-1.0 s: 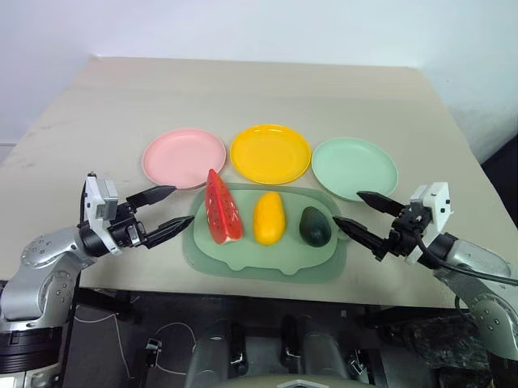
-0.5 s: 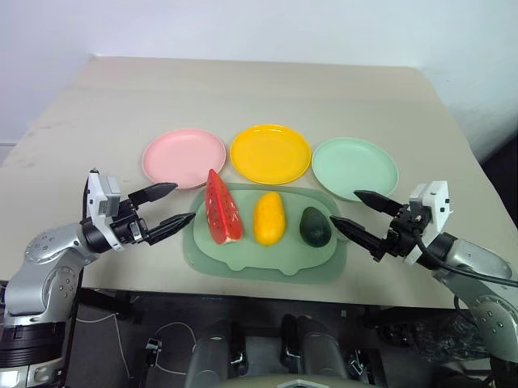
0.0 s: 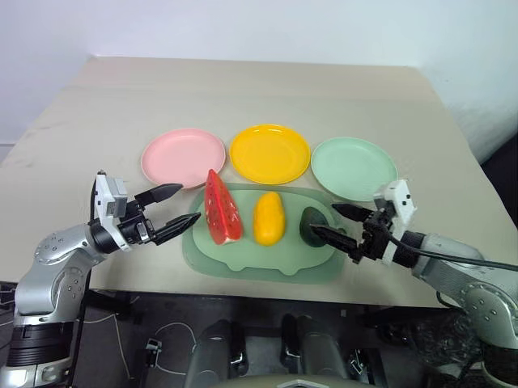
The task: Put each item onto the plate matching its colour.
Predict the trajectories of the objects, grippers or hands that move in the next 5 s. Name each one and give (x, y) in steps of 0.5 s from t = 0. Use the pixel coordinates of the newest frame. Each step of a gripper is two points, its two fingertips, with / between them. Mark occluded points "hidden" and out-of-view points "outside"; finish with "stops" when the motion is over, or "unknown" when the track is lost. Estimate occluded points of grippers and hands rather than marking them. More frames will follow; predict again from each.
dark green avocado: (315, 226) (315, 224) (316, 200) (350, 165) (342, 164) (339, 163) (339, 163) (339, 163) (339, 163) hidden hidden
yellow mango: (269, 218) (269, 218) (269, 218) (265, 218) (267, 218) (265, 218) (265, 218) (264, 219) (267, 200) (275, 152) (259, 152)
red watermelon slice: (222, 210) (222, 210) (222, 210) (219, 210) (220, 210) (219, 210) (218, 210) (218, 211) (216, 211) (211, 213) (208, 213)
left gripper: (183, 186)/(201, 213) (184, 183)/(202, 213) (183, 182)/(203, 210) (177, 187)/(199, 213) (172, 187)/(195, 213) (172, 182)/(195, 209) (176, 184)/(197, 211) (176, 185)/(197, 213) (177, 184)/(198, 211) (177, 181)/(200, 209) (173, 184)/(196, 212)
right gripper: (309, 226)/(331, 205) (298, 230)/(322, 214) (302, 213)/(325, 195) (333, 173)/(354, 158) (337, 168)/(366, 149) (302, 180)/(328, 164) (264, 205)/(287, 193) (250, 217)/(273, 205) (250, 208)/(274, 193) (259, 158)/(283, 150) (244, 155)/(267, 144)

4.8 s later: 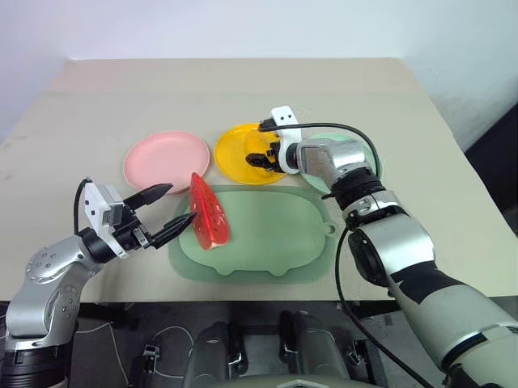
red watermelon slice: (208, 213) (209, 213) (211, 213) (215, 212) (215, 211) (220, 210) (221, 214) (218, 217) (201, 181) (190, 162) (182, 149)
left gripper: (173, 185)/(197, 213) (171, 183)/(196, 210) (171, 182)/(196, 208) (174, 181)/(199, 207) (182, 182)/(208, 206) (196, 183)/(225, 199) (201, 193)/(229, 208) (206, 205)/(229, 221) (190, 177)/(210, 187) (181, 161)/(202, 168) (175, 151)/(198, 157)
right gripper: (245, 158)/(268, 150) (241, 149)/(264, 136) (257, 165)/(279, 146) (278, 192)/(300, 168) (274, 199)/(296, 170) (271, 208)/(291, 176) (271, 208)/(292, 176) (275, 211)/(296, 180) stops

